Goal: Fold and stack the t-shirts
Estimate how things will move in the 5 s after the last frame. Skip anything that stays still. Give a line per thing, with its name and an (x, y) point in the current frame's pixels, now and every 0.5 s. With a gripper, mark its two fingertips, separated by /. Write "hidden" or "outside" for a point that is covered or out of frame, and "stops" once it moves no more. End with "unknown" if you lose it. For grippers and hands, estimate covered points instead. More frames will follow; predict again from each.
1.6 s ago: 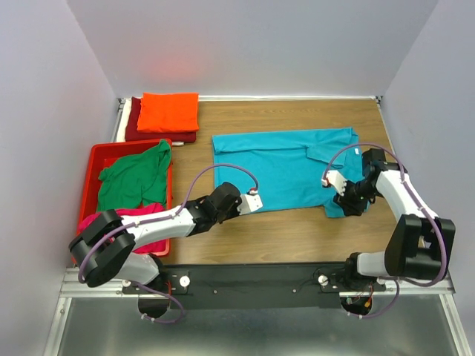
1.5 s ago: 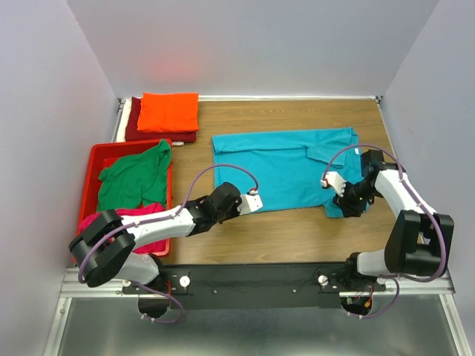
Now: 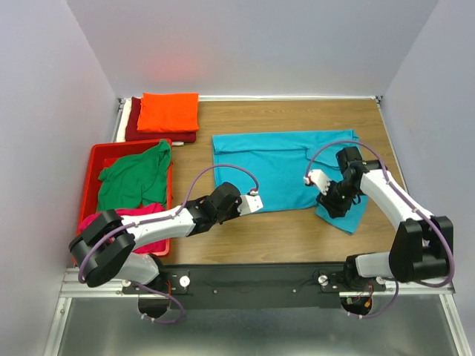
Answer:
turquoise t-shirt: (290, 174) (290, 174) (290, 174) (289, 172) (287, 169) (288, 166) (289, 163) (288, 161) stops
robot's left gripper: (230, 206)/(230, 206) (230, 206)/(230, 206) (230, 206)/(230, 206) (231, 201)/(231, 201) (228, 199)/(228, 199) (221, 195)/(221, 195) (218, 180)/(218, 180) (215, 175)/(215, 175) (215, 173)/(215, 173) (216, 171)/(216, 171) (215, 168)/(215, 168)
robot's right gripper: (331, 217)/(334, 210) (350, 238)/(352, 227) (350, 231)/(350, 230) (352, 216)/(352, 216) (358, 189)/(358, 189) (368, 177)/(368, 177) (364, 160)/(364, 160) (357, 151)/(357, 151) (354, 145)/(354, 145) (347, 141)/(347, 141) (341, 137)/(341, 137)

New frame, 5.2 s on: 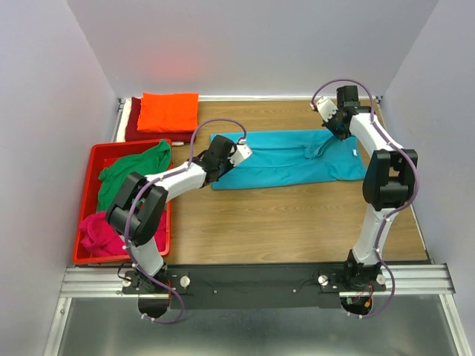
robot's left gripper: (216, 166)/(216, 166) (216, 163)/(216, 163) (191, 135)/(210, 147) (178, 142)/(200, 152) (221, 154)/(228, 161) (225, 179)/(229, 182) (225, 179)/(228, 182) (218, 165)/(228, 174) (173, 139)/(198, 146) (139, 140)/(169, 140) (142, 140)/(171, 140)
robot's right gripper: (341, 136)/(341, 136) (336, 132)/(337, 131) (323, 132)/(337, 126) (303, 169)/(311, 157) (354, 166)/(365, 165) (357, 173)/(366, 173) (367, 170)/(367, 170) (355, 167)/(375, 166) (274, 178)/(280, 158) (235, 189)/(235, 168) (238, 179)/(238, 179)

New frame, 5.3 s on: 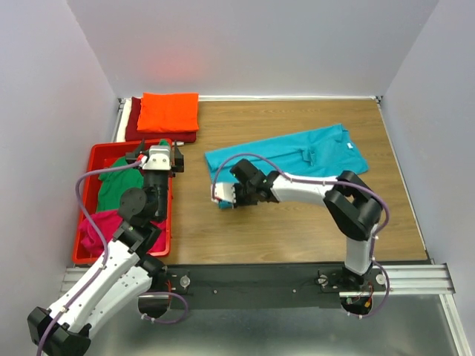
turquoise t-shirt: (285, 162) (272, 185) (272, 185) (272, 185) (272, 185) (272, 185) (265, 181) (255, 172) (244, 163) stops
robot's left gripper: (145, 139)/(174, 140) (178, 135)/(205, 145) (223, 126)/(240, 141) (253, 135)/(262, 145) (260, 140)/(269, 147) (271, 148)/(277, 152) (274, 152)/(274, 152) (235, 127)/(240, 127) (185, 103)/(206, 110) (136, 151)/(166, 153) (141, 148)/(170, 151)
robot's right gripper: (242, 198)/(242, 198) (263, 241)/(253, 218) (302, 183)/(316, 163) (319, 176)/(337, 163) (319, 176)/(338, 163) (319, 176)/(338, 163) (319, 176)/(338, 163) (319, 177)/(337, 165) (303, 169)/(319, 165) (264, 219)/(260, 196) (253, 227)/(244, 213)

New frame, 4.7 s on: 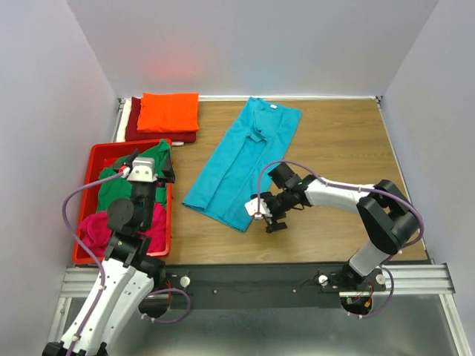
turquoise t-shirt: (244, 163) (244, 163) (250, 163) (261, 165) (272, 168) (272, 168) (272, 168) (272, 164) (272, 162) (271, 151) (271, 144)
robot's left gripper: (138, 148)/(168, 151) (141, 148)/(170, 151) (147, 146)/(176, 152) (185, 147)/(208, 162) (255, 201)/(260, 225) (262, 222)/(260, 242) (263, 223)/(261, 236) (263, 228)/(263, 228) (262, 222)/(262, 222) (254, 194)/(254, 194) (250, 146)/(250, 146)
robot's right gripper: (265, 230)/(255, 210) (250, 220)/(247, 215) (266, 217)/(266, 217) (321, 214)/(318, 200) (307, 230)/(305, 212) (306, 234)/(305, 218) (304, 226)/(304, 215) (304, 216)/(304, 216) (306, 216)/(306, 216) (302, 186)/(302, 186) (296, 145)/(296, 145)

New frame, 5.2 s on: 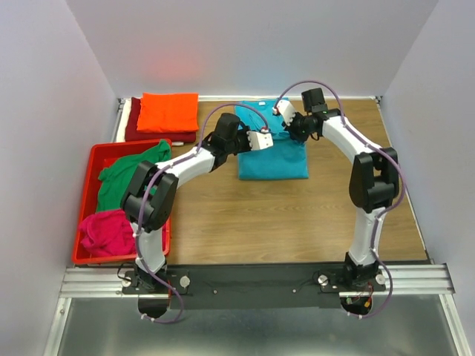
turquoise t-shirt: (271, 141) (270, 137) (270, 134) (270, 134) (270, 134) (270, 133) (275, 143) (285, 169) (285, 175) (286, 166) (285, 163)
robot's left gripper: (248, 137)/(248, 137) (247, 131)/(247, 131) (219, 100)/(233, 113) (245, 150)/(246, 168) (254, 158)/(252, 174) (252, 161)/(250, 173) (250, 169)/(250, 169) (259, 220)/(259, 220) (261, 210)/(261, 210) (257, 180)/(257, 180) (256, 151)/(256, 151)
robot's right gripper: (292, 137)/(292, 137) (288, 130)/(288, 130) (288, 122)/(306, 112) (297, 178)/(299, 158) (298, 174)/(298, 155) (296, 165)/(297, 152) (297, 163)/(297, 163) (314, 210)/(314, 210) (319, 199)/(319, 199) (318, 174)/(318, 174) (314, 156)/(314, 156)

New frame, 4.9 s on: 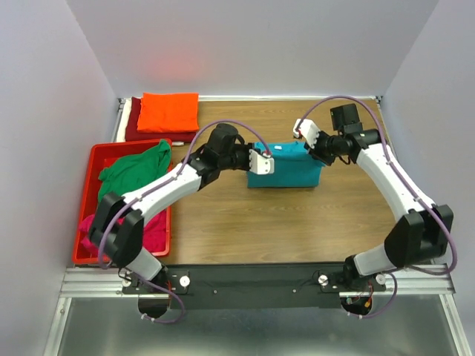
turquoise t-shirt: (285, 165) (285, 157) (281, 152) (281, 151) (281, 151) (281, 151) (288, 153) (283, 154) (245, 139) (219, 129) (203, 120)
robot's left gripper: (256, 152)/(256, 152) (256, 136)/(256, 136) (252, 130)/(252, 130) (221, 111)/(237, 118) (231, 138)/(245, 139) (239, 147)/(253, 145) (254, 152)/(262, 151) (261, 156)/(261, 156) (222, 131)/(222, 131) (198, 116)/(198, 116) (192, 104)/(192, 104)
robot's right gripper: (314, 156)/(314, 156) (312, 139)/(312, 139) (304, 133)/(304, 133) (305, 131)/(321, 125) (304, 154)/(316, 148) (312, 155)/(322, 150) (315, 153)/(325, 147) (322, 151)/(331, 146) stops

